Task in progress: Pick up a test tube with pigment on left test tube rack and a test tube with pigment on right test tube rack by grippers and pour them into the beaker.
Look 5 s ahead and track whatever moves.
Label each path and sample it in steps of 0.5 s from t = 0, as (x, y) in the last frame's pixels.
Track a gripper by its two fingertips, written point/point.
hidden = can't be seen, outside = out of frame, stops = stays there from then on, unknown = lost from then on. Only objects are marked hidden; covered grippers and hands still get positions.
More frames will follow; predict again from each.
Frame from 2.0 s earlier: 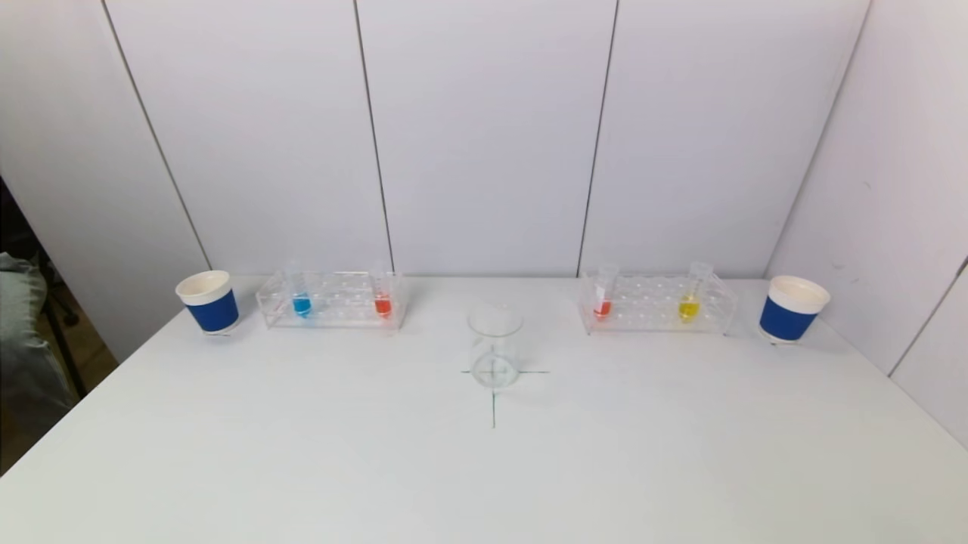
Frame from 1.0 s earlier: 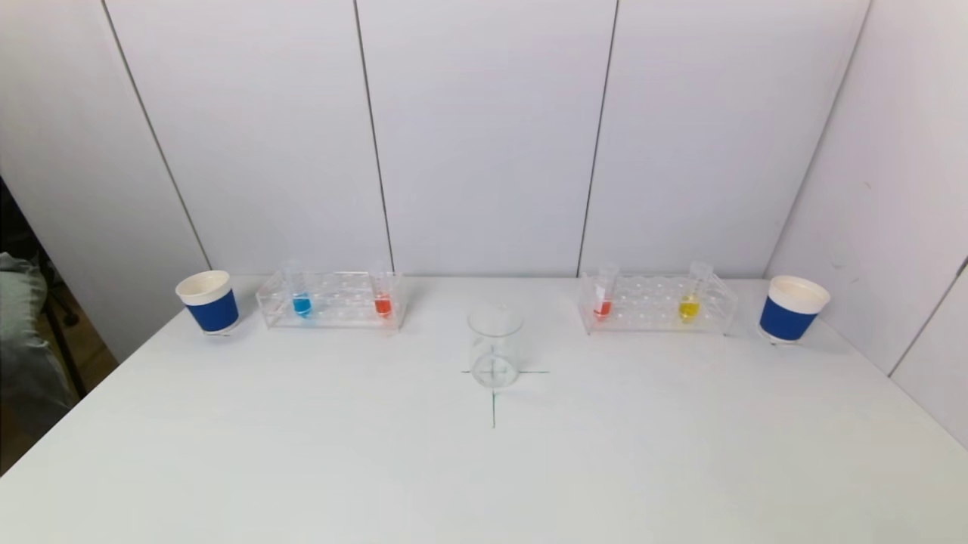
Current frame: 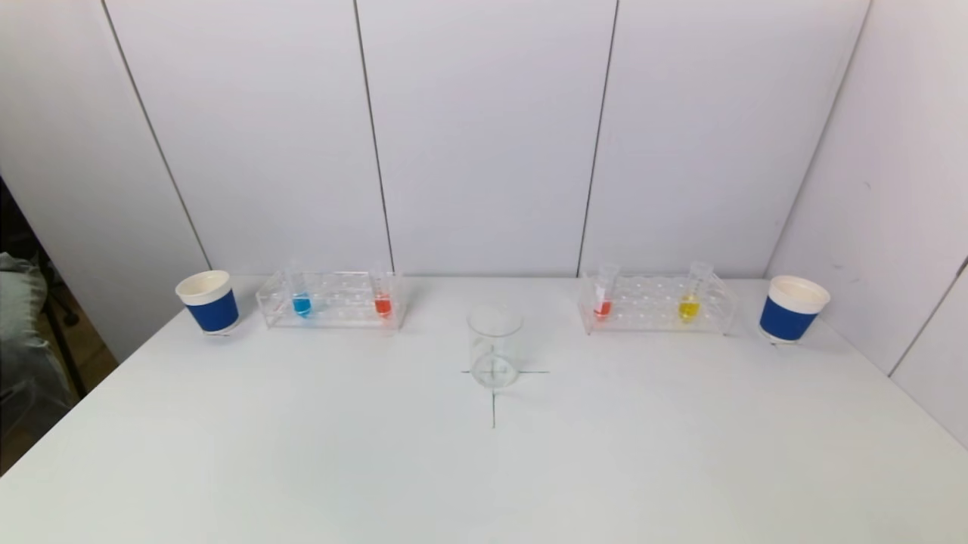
robot's left gripper: outside/(12, 371) (32, 308)/(143, 309) (138, 305)/(225, 305) (187, 294)/(261, 292) (216, 297)/(281, 295) (228, 297)/(290, 296) (235, 285)/(294, 284) (242, 278)/(300, 278) (248, 275)/(305, 276) (257, 269)/(313, 270) (260, 266)/(316, 267)

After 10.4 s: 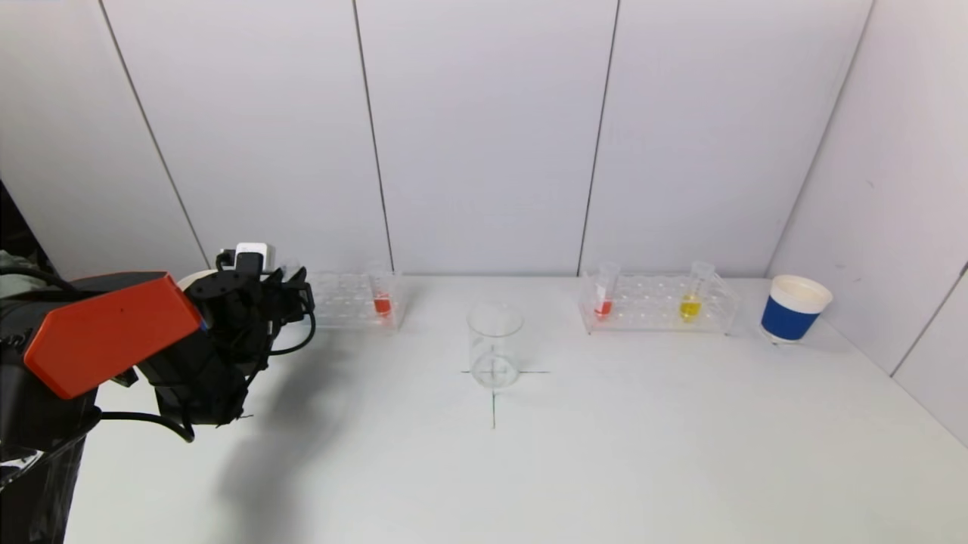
test tube with blue pigment: (296, 290) (288, 273) (271, 242) (267, 196) (311, 171) (378, 154) (424, 174) (449, 195) (467, 215) (473, 229) (472, 236)
robot's left gripper: (282, 265)/(294, 265) (273, 247)/(286, 246) (256, 213)/(270, 213) (248, 165)/(263, 165) (296, 129)/(311, 132) (370, 113)/(384, 117) (419, 135)/(431, 141) (450, 161)/(460, 169) (477, 186)/(484, 198) (485, 205)/(490, 219) (485, 218)/(489, 233)

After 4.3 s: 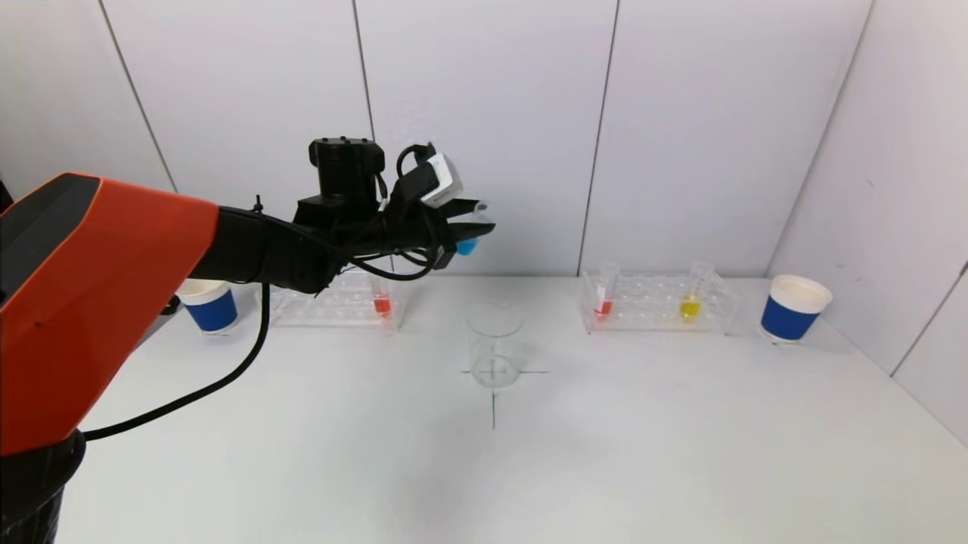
test tube with blue pigment: (473, 227) (472, 234) (472, 236) (475, 235) (482, 248) (485, 257) (484, 260) (482, 263) (481, 264) (481, 260) (481, 254)
robot's left gripper: (484, 199)/(490, 212) (485, 217)/(490, 231) (487, 219)/(489, 235) (492, 216)/(494, 232) (496, 233)/(497, 249) (497, 246)/(497, 261) (497, 253)/(496, 267) (493, 257)/(491, 270) (492, 257)/(490, 269) (492, 253)/(490, 266) (492, 248)/(490, 260)

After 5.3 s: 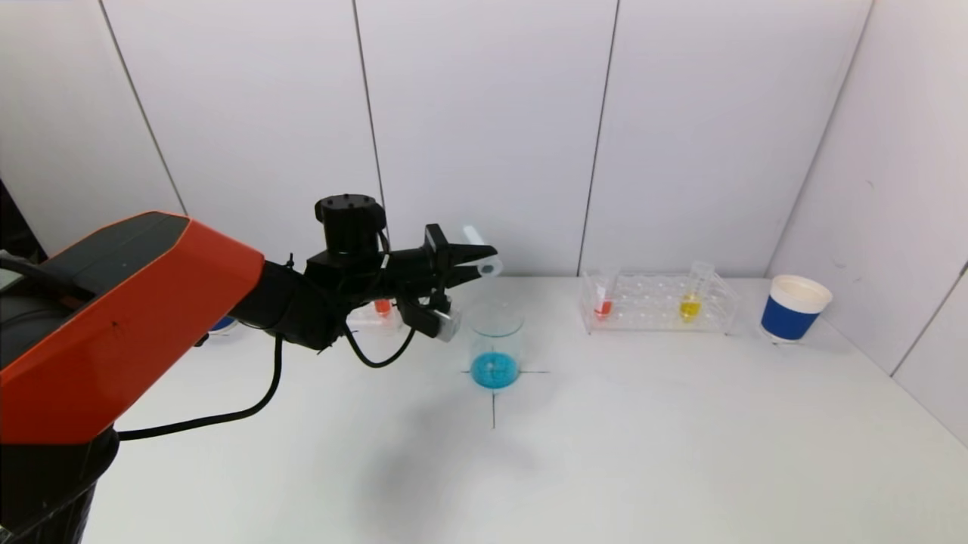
test tube with blue pigment: (481, 252) (481, 251) (470, 240) (459, 229) (424, 194) (351, 148) (234, 139) (175, 155) (156, 186) (163, 213) (178, 237)
robot's left gripper: (493, 246)/(490, 258) (493, 245)/(490, 256) (492, 239)/(490, 253) (475, 211)/(479, 226) (438, 163)/(449, 175) (353, 107)/(370, 115) (207, 77)/(229, 79) (137, 111)/(158, 111) (132, 148)/(151, 147) (146, 182)/(163, 181) (164, 207)/(180, 206)

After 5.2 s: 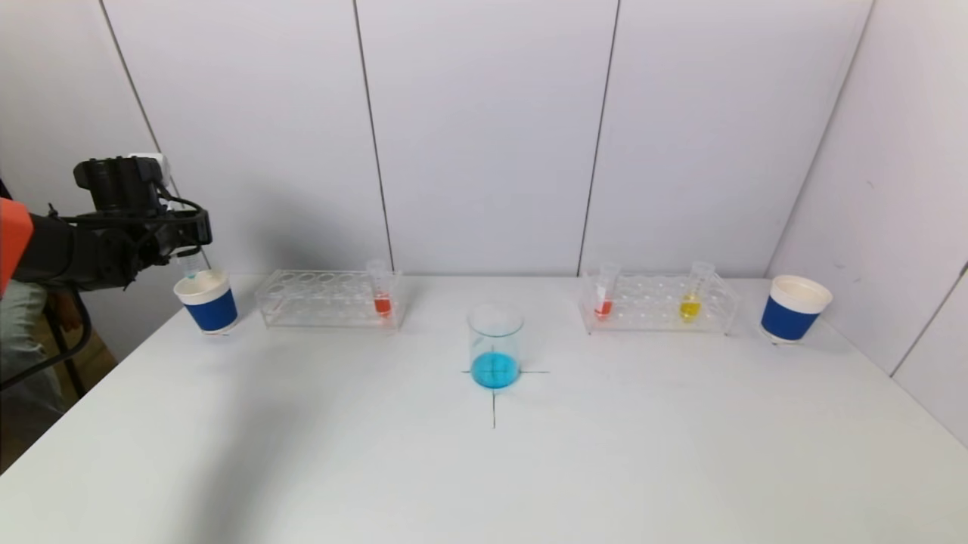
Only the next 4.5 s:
test tube with blue pigment: (185, 246) (190, 258) (195, 269) (200, 278) (200, 279) (202, 287) stops
robot's left gripper: (170, 215)/(185, 214) (182, 232)/(197, 231) (184, 244)/(199, 243) (184, 248)/(199, 247) (184, 247)/(199, 246) (170, 248)/(211, 244) (152, 241)/(219, 235) (122, 209)/(201, 204) (97, 201)/(199, 199) outside/(80, 253)

